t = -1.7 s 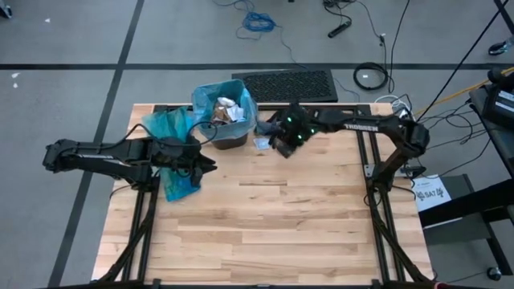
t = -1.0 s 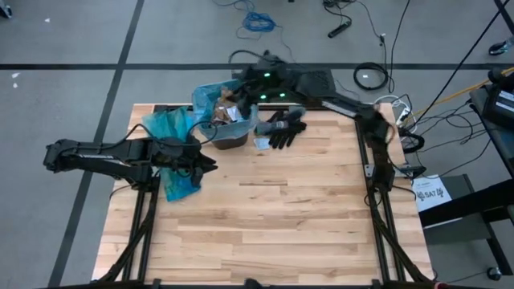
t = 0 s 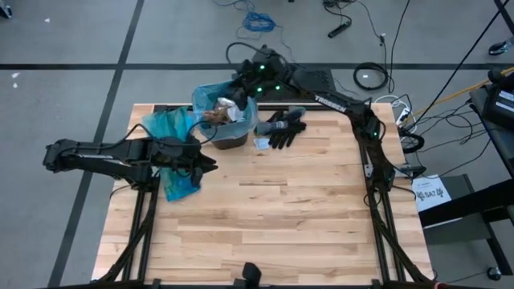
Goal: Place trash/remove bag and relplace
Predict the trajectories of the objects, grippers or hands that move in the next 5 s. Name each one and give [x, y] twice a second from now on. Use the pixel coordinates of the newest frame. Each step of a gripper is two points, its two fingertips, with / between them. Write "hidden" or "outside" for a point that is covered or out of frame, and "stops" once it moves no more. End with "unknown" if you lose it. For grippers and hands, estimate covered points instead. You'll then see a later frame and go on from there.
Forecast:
small white packet: [262, 144] [262, 144] [262, 144] [262, 144] [262, 144] [261, 146] [263, 171] stops
robot's right gripper: [223, 95]/[228, 87] [268, 92]/[274, 84] [288, 134]/[293, 125] [272, 158]/[273, 149] [264, 144]/[265, 135] [264, 148]/[265, 141] [267, 168]/[267, 167] [266, 179]/[266, 177] [264, 184]/[265, 174] [259, 179]/[258, 163] [260, 179]/[260, 164]

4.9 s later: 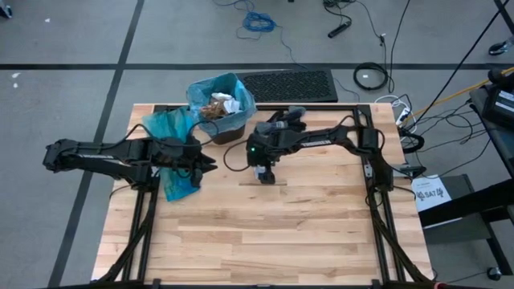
small white packet: [261, 171] hidden hidden hidden hidden [221, 100] [219, 99] [218, 106] [218, 111] stops
robot's left gripper: [216, 162]/[217, 167] [215, 162]/[216, 167] [215, 162]/[217, 167] [216, 162]/[217, 167] [216, 160]/[217, 165] [215, 154]/[217, 158] [214, 153]/[217, 157] [213, 150]/[216, 153] [212, 145]/[215, 148] stops
robot's right gripper: [259, 178]/[258, 162] [264, 181]/[264, 176] [258, 168]/[258, 168] [237, 130]/[237, 130] [246, 101]/[246, 101] [225, 104]/[225, 104] [218, 91]/[221, 86] [227, 93]/[231, 86] [249, 85]/[254, 80] [238, 85]/[242, 81] [239, 91]/[242, 88]

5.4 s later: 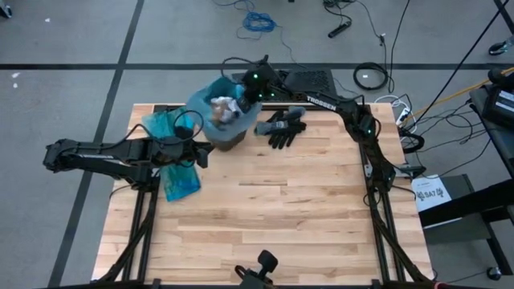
crumpled brown paper: [217, 118] [235, 138] [238, 160] [249, 175] [260, 189] [264, 192] [268, 194] [272, 197] stops
small white packet: [226, 116] [244, 135] [248, 157] [259, 173] [269, 189] [273, 194] [278, 199] [282, 203] stops
black trash bin: [223, 116] [239, 127] [245, 145] [255, 160] [265, 174] [266, 178] [267, 182] stops
blue bin liner: [222, 110] [239, 125] [245, 144] [255, 159] [265, 174] [266, 178] [267, 182] stops
robot's left gripper: [211, 144]/[215, 146] [208, 138]/[212, 141] [205, 147]/[208, 151] [206, 157]/[208, 161] [206, 159]/[208, 163] [215, 154]/[216, 157] [220, 156]/[222, 159] [221, 157]/[223, 161] [221, 158]/[223, 162] [220, 160]/[222, 164] [217, 161]/[220, 165]
robot's right gripper: [242, 96]/[244, 95] [253, 106]/[253, 106] [262, 125]/[262, 125] [273, 145]/[273, 145] [287, 159]/[287, 159] [282, 155]/[282, 155] [278, 157]/[278, 157] [274, 158]/[276, 154] [284, 150]/[287, 145] [320, 158]/[323, 155] [302, 185]/[304, 184]

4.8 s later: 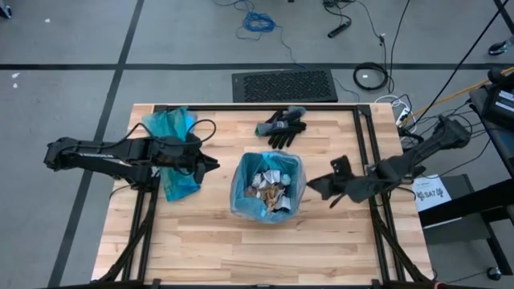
crumpled brown paper: [272, 197] [272, 197] [272, 197] [272, 197] [272, 197] [272, 197] [272, 197] [272, 197] [272, 196] [269, 193] [266, 189]
robot's right gripper: [307, 182]/[310, 181] [303, 192]/[306, 191] [305, 192]/[307, 192] [305, 192]/[306, 192] [301, 192]/[302, 191] [302, 192]/[303, 192] [300, 193]/[301, 193] [299, 193]/[299, 193] [301, 187]/[301, 187] [295, 177]/[295, 177] [293, 154]/[293, 154]

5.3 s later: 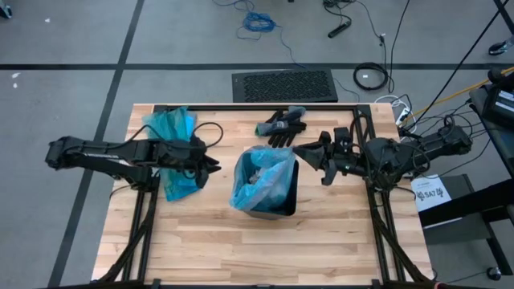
robot's left gripper: [219, 163]/[221, 168] [226, 175]/[227, 179] [227, 172]/[226, 173] [229, 173]/[229, 173] [231, 173]/[231, 174] [234, 179]/[235, 180] [236, 180]/[237, 182] [230, 181]/[230, 181] [221, 172]/[221, 172] [219, 156]/[219, 156] [235, 159]/[235, 159]
robot's right gripper: [293, 149]/[293, 149] [293, 145]/[293, 145] [294, 144]/[294, 144] [294, 141]/[294, 141] [294, 142]/[294, 142] [294, 143]/[294, 143] [293, 144]/[293, 144] [293, 145]/[293, 145] [293, 144]/[293, 144] [280, 150]/[280, 150] [259, 159]/[259, 159]

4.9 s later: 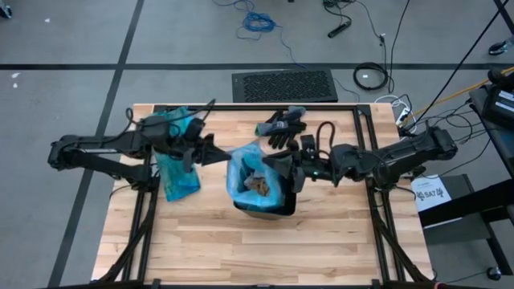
robot's left gripper: [231, 157]/[231, 157] [244, 154]/[244, 154] [256, 160]/[256, 160] [261, 157]/[261, 157] [262, 150]/[262, 150] [261, 154]/[261, 154] [263, 158]/[263, 158] [267, 160]/[267, 161] [267, 161]/[267, 162] [265, 161]/[265, 164] [253, 161]/[251, 166]
robot's right gripper: [263, 158]/[263, 158] [253, 159]/[253, 158] [253, 156]/[253, 154] [253, 158]/[253, 156] [252, 161]/[252, 159] stops

